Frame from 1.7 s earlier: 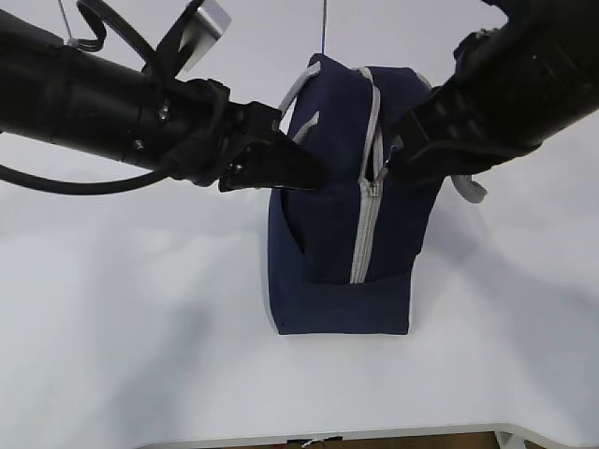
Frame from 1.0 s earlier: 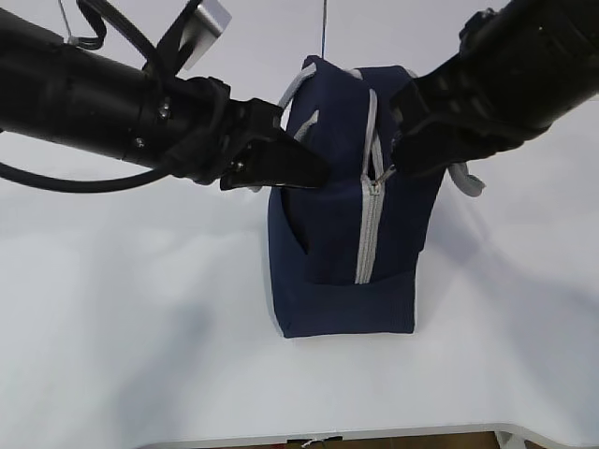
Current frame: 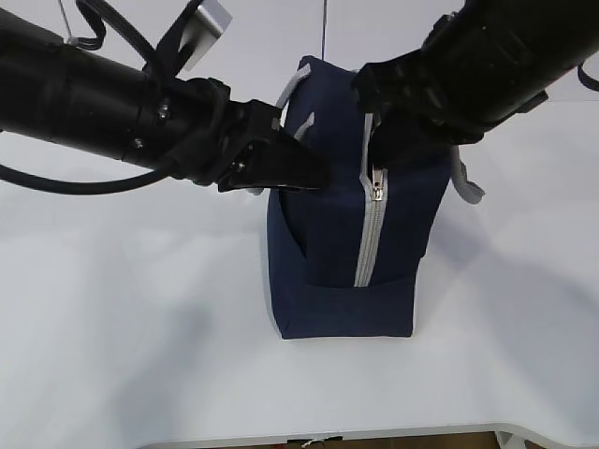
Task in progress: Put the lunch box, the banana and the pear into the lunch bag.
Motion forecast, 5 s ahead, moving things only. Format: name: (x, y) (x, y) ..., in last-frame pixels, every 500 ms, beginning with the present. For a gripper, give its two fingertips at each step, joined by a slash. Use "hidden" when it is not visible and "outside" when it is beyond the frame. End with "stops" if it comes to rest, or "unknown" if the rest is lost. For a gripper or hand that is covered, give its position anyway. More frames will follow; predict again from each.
navy and white lunch bag: (354, 197) (354, 197) (355, 196) (354, 196) (353, 197) (353, 197) (352, 198) (347, 200) (343, 200) stops
robot's left gripper: (317, 177)/(324, 175) (321, 176)/(321, 176) (320, 175)/(320, 175) (317, 169)/(320, 168) (311, 157)/(337, 150) (301, 124)/(327, 121) (258, 213)/(283, 222) (250, 200)/(276, 216) (273, 235)/(300, 252) (282, 249)/(308, 260) (298, 258)/(299, 258)
robot's right gripper: (378, 156)/(380, 156) (387, 148)/(389, 148) (384, 141)/(386, 141) (390, 154)/(392, 154) (392, 158)/(394, 158) (392, 159)/(393, 159) (386, 160)/(388, 159) (375, 159)/(377, 158) (365, 155)/(367, 155) (358, 156)/(360, 155) (368, 161)/(369, 161)

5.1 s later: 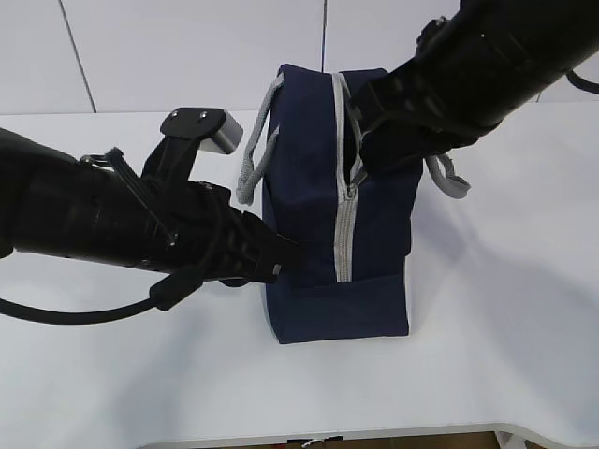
navy and white lunch bag: (340, 201) (339, 201) (338, 201) (337, 200) (337, 197) (338, 197) (337, 197) (336, 197) (319, 193) (279, 183) (278, 174)
robot's left gripper: (298, 258)/(299, 258) (299, 258)/(299, 258) (299, 258)/(299, 258) (299, 258)/(299, 258) (299, 258)/(299, 258) (299, 258)/(299, 258) (299, 258)/(299, 258) (299, 258)/(299, 258) (272, 240)/(272, 240) (191, 198)/(191, 198) (182, 171)/(182, 171)
robot's right gripper: (371, 161)/(373, 161) (369, 96)/(371, 95) (349, 58)/(350, 57) (343, 37)/(345, 37) (337, 24)/(339, 24) (336, 32)/(338, 32) (340, 49)/(342, 49) (335, 71)/(336, 71) (349, 66)/(350, 66) (353, 60)/(354, 60) (367, 50)/(368, 50)

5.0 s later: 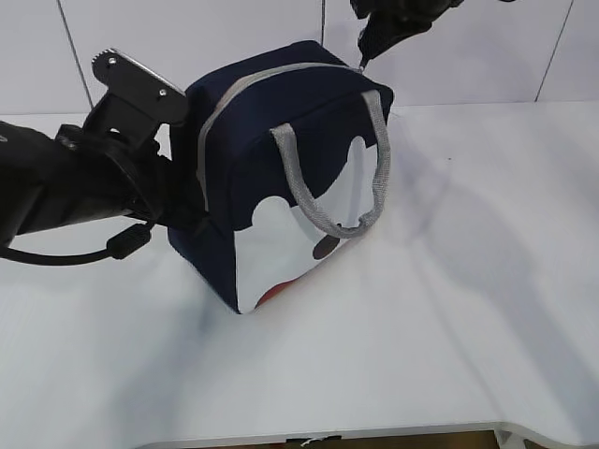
navy and white lunch bag: (278, 174) (294, 176) (314, 183) (309, 200) (305, 205) (302, 201) (302, 201) (301, 198) (299, 197) (296, 208) (294, 207)
robot's left gripper: (182, 171)/(182, 171) (207, 176)/(207, 177) (213, 173)/(213, 173) (189, 157)/(189, 157) (186, 159)/(186, 159) (185, 159)/(185, 159) (185, 159)/(185, 159) (172, 142)/(189, 163) (171, 99)/(198, 144) (204, 91)/(219, 150) (251, 31)/(265, 100)
robot's right gripper: (367, 50)/(368, 50) (395, 96)/(396, 96) (437, 116)/(438, 116) (475, 105)/(476, 105) (457, 110)/(459, 110) (426, 116)/(428, 116) (432, 124)/(433, 125) (443, 123)/(444, 124) (442, 125)/(444, 126) (439, 127)/(441, 128) (432, 129)/(434, 129)

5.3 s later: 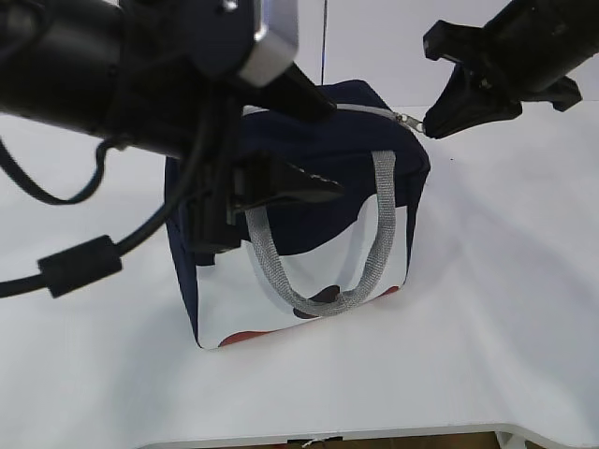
navy and white lunch bag: (292, 207) (292, 206) (292, 206) (293, 206) (295, 203) (280, 195) (268, 190) (256, 187) stops
robot's left gripper: (324, 113)/(330, 181) (331, 133)/(339, 190) (329, 143)/(330, 155) (326, 152)/(326, 153) (307, 157)/(307, 158) (281, 141)/(281, 141) (266, 130)/(266, 130) (255, 126)/(255, 127) stops
robot's right gripper: (431, 128)/(433, 128) (431, 129)/(433, 129) (431, 130)/(433, 130) (434, 134)/(435, 134) (457, 133)/(459, 134) (449, 162)/(451, 162) (432, 182)/(433, 182) (407, 197)/(409, 197) (397, 209)/(398, 209) (396, 209)/(397, 210) (399, 222)/(400, 222)

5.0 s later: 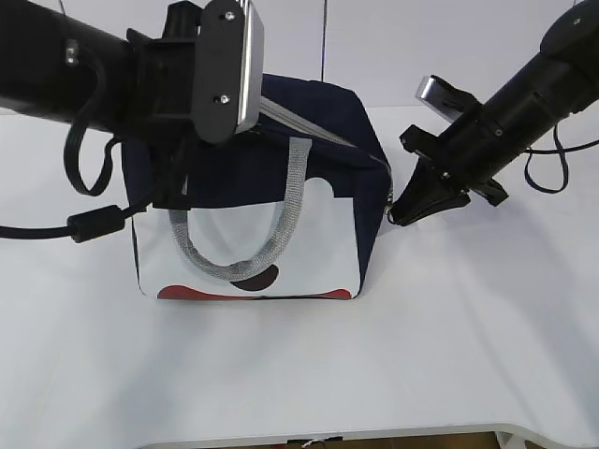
robot's left gripper: (254, 127)/(254, 127) (254, 126)/(254, 126) (254, 113)/(253, 130) (254, 103)/(252, 149) (227, 64)/(225, 119) outside/(125, 58) outside outside outside stops
robot's right gripper: (400, 220)/(401, 221) (397, 198)/(398, 198) (401, 170)/(421, 176) (418, 120)/(441, 123) (431, 91)/(454, 94) (466, 30)/(492, 32) (515, 5)/(543, 6) (582, 67)/outside outside outside outside

